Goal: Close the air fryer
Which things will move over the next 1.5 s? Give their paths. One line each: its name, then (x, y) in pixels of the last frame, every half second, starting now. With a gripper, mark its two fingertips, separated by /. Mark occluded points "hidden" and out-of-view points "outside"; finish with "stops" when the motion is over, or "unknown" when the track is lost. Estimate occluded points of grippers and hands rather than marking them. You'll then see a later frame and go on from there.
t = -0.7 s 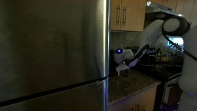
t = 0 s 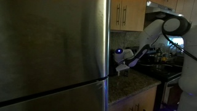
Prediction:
gripper: (119, 69)/(117, 70) (121, 71)/(119, 71) (123, 72)/(120, 72) (124, 71)/(119, 73)

